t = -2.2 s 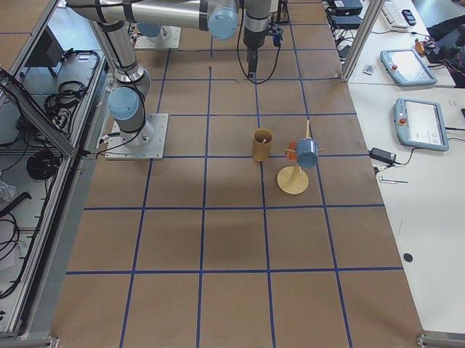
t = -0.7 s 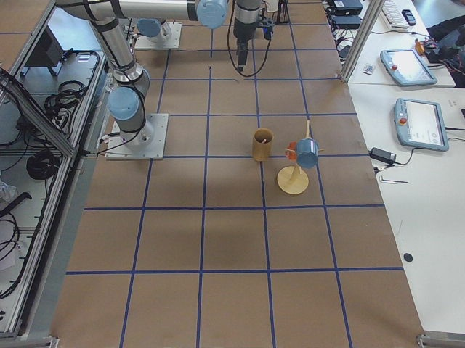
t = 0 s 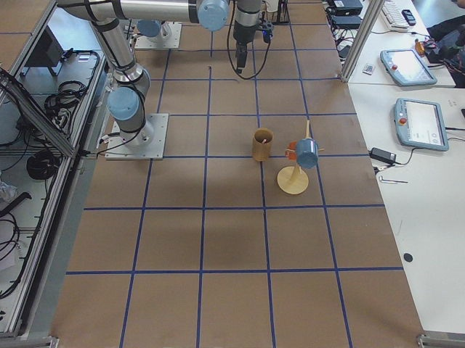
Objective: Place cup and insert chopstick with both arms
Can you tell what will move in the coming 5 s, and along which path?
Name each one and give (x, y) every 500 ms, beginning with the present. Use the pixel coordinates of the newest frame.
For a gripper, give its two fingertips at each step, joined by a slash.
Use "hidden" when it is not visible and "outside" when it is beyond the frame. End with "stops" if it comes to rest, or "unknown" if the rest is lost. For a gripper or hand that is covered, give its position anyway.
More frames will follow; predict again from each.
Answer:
robot's left gripper: outside outside outside outside outside outside outside/(255, 2) outside/(254, 7) (250, 7)/(250, 15) (249, 13)/(249, 18) (250, 17)/(250, 18)
robot's right gripper: (238, 58)/(238, 73) (239, 58)/(240, 72) (239, 58)/(239, 73) (241, 59)/(242, 73) (254, 63)/(251, 78) (260, 86)/(253, 100) (260, 122)/(248, 137) (262, 129)/(251, 143) (263, 136)/(255, 147) (268, 139)/(260, 150) (269, 140)/(263, 148)

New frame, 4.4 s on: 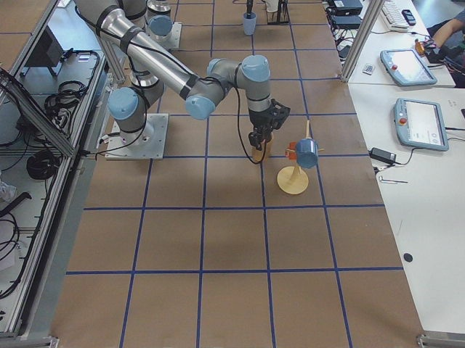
light blue cup: (249, 23) (253, 28) (256, 33) (259, 38) (260, 49) (261, 60) (262, 69) stops
pink chopstick: hidden hidden hidden (257, 146) (261, 137) (265, 129) (269, 119) (273, 104) (274, 85) (273, 71) (271, 59)
robot's left gripper: (249, 12)/(249, 17) (249, 18)/(249, 18) (254, 18)/(254, 18) (261, 32)/(261, 33) (263, 50)/(263, 51) (261, 57)/(261, 58) (261, 60)/(261, 61) (260, 61)/(261, 63) (268, 36)/(270, 44) outside/(265, 5) outside
robot's right gripper: (267, 138)/(259, 150) (269, 139)/(262, 149) (268, 141)/(265, 145) (270, 139)/(268, 142) (274, 135)/(273, 137) (279, 122)/(278, 124) (286, 108)/(285, 110) (290, 93)/(289, 95) (290, 73)/(289, 75) (285, 53)/(284, 54) (282, 40)/(281, 41)

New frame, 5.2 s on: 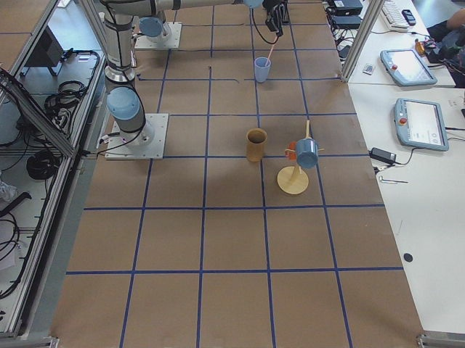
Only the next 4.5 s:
pink chopstick: (270, 53) (268, 59) (266, 65) stops
robot's right gripper: (281, 36)/(280, 38) (279, 34)/(277, 36) (276, 35)/(274, 37) (280, 31)/(274, 39) (277, 43)/(274, 52) (260, 48)/(265, 59) (251, 52)/(256, 66) (251, 51)/(253, 66) stops

